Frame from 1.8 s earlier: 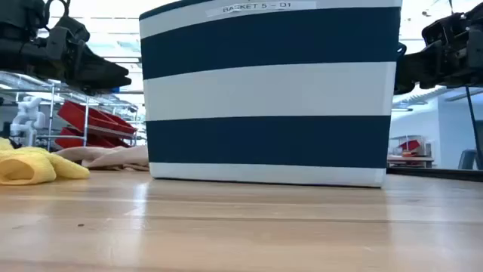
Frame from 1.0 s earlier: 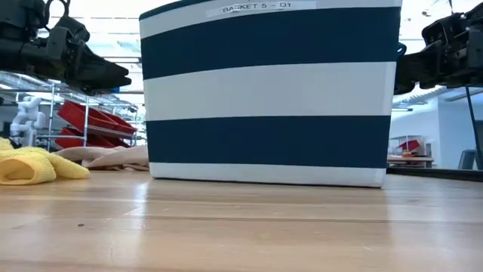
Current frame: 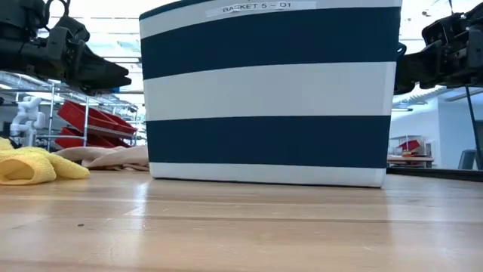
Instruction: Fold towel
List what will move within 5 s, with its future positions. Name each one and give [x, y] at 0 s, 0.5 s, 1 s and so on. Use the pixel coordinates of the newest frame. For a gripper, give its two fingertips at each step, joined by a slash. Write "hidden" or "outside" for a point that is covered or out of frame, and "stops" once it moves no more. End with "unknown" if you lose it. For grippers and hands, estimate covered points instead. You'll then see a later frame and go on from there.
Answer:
robot's left gripper: [131, 81]/[127, 73] [131, 81]/[127, 73] [131, 81]/[127, 73] [132, 81]/[129, 73] [133, 49]/[130, 38] outside outside [140, 17]/[135, 3] outside outside outside

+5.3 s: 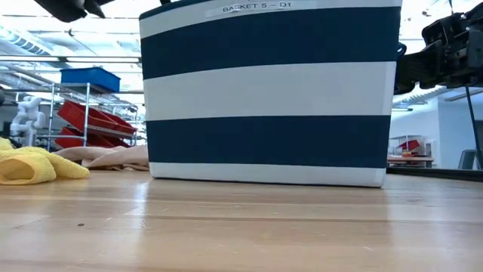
navy and white striped basket: [270, 90] [270, 90] [270, 90] [270, 90] [270, 90] [270, 90] [275, 90] [281, 91] [281, 92] [280, 95] [278, 97]
robot's left gripper: outside outside outside outside outside outside [132, 19]/outside [137, 39]/[111, 7] [149, 48]/[127, 22] [165, 77]/[150, 60] [164, 85]/[153, 73]
robot's right gripper: [379, 64]/[371, 69] [383, 36]/[375, 43] outside outside outside outside outside outside outside/[351, 10] [355, 41]/[330, 53] [343, 74]/[323, 81]

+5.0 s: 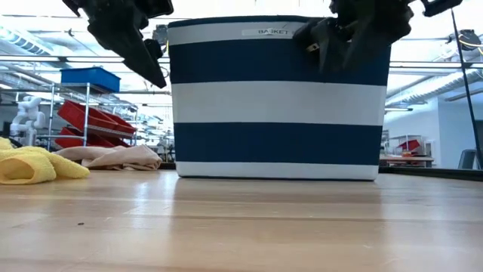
yellow towel: [32, 164] [32, 164] [32, 164] [33, 163] [34, 162] [35, 162] [103, 140] [121, 145] [114, 159] [112, 163] [111, 164]
robot's left gripper: [164, 85]/[153, 73] [124, 108]/[109, 100] [47, 122]/[18, 113] [37, 162]/[9, 162] [60, 160]/[49, 163] [70, 155]/[70, 155] [162, 44]/[162, 44] [181, 90]/[181, 90] [181, 133]/[181, 133] [177, 133]/[177, 133] [163, 160]/[163, 160]
robot's right gripper: [343, 74]/[323, 81] [344, 39]/[318, 50] [359, 21]/[327, 34] [361, 25]/[329, 37] [360, 24]/[329, 36] [362, 20]/[330, 34] outside/[302, 8] [278, 95]/[261, 94] [224, 121]/[219, 113] [216, 129]/[216, 122] [211, 128]/[212, 121]

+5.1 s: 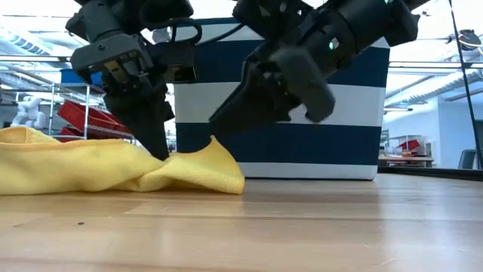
yellow towel: [110, 165] [112, 168] [112, 168] [113, 168] [120, 165] [127, 163] [141, 164] [160, 171] [160, 171] [163, 170] [166, 169]
robot's left gripper: [164, 159]/[164, 159] [164, 156]/[164, 156] [165, 153]/[165, 153] [165, 153]/[165, 153] [165, 153]/[165, 153] [180, 146]/[174, 142] [184, 141]/[172, 131] [155, 131]/[132, 114] [114, 175]/[64, 172] [109, 183]/[49, 192] [143, 200]/[119, 213]
robot's right gripper: [211, 132]/[213, 125] [219, 148]/[221, 137] [223, 164]/[226, 157] [217, 160]/[219, 156] [215, 152]/[216, 151] [237, 127]/[237, 127] [282, 132]/[282, 132] [282, 123]/[282, 123] [279, 121]/[279, 121] [277, 120]/[277, 120] [276, 119]/[276, 119]

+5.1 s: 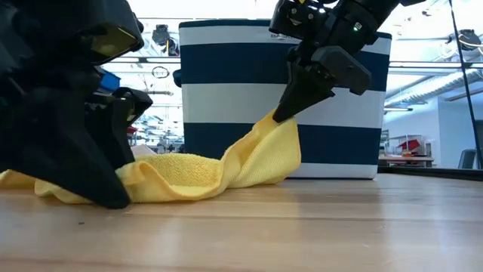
yellow towel: [166, 169] [163, 134] [201, 107] [256, 138] [254, 157] [251, 161] [247, 166] [248, 167] [242, 178] [235, 186] [220, 169]
robot's left gripper: [139, 202]/[126, 209] [137, 57]/[136, 57] outside [189, 39]/[189, 39] [198, 70]/[198, 70] [180, 94]/[179, 94] [152, 89]/[152, 89] [145, 81]/[145, 81] [131, 137]/[130, 137] [128, 130]/[126, 130] [137, 85]/[133, 84]
robot's right gripper: [276, 119]/[276, 119] [291, 114]/[291, 114] outside [336, 50]/[336, 50] [321, 81]/[321, 81] [343, 99]/[343, 99] [374, 133]/[374, 133] [439, 116]/[439, 116] [469, 111]/[467, 111] outside outside/[462, 190]

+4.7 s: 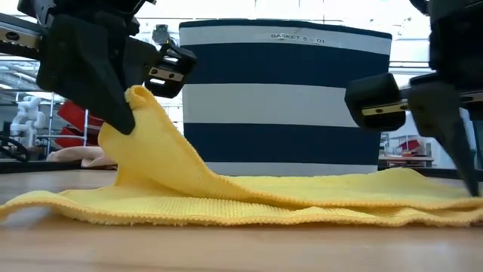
yellow towel: [234, 187] [217, 167] [226, 184] [238, 197] [238, 197] [238, 198] [238, 199] [238, 199] [238, 199] [236, 198] [234, 197]
robot's left gripper: [132, 125]/[129, 125] [126, 58]/[121, 58] [91, 141]/[85, 141] [65, 180]/[48, 181] [54, 181]/outside [68, 187]/outside [105, 188]/[31, 178] [83, 189]/outside [103, 179]/[29, 159] [221, 146]/[192, 137] [248, 154]/[232, 151]
robot's right gripper: outside/[476, 196] outside/[453, 191] outside/[441, 191] [461, 192]/[422, 190] [455, 191]/[418, 190] [471, 178]/[433, 179] [481, 133]/[430, 140] outside/[432, 173] [480, 219]/[421, 209] [459, 215]/[434, 211] [444, 211]/[443, 211]

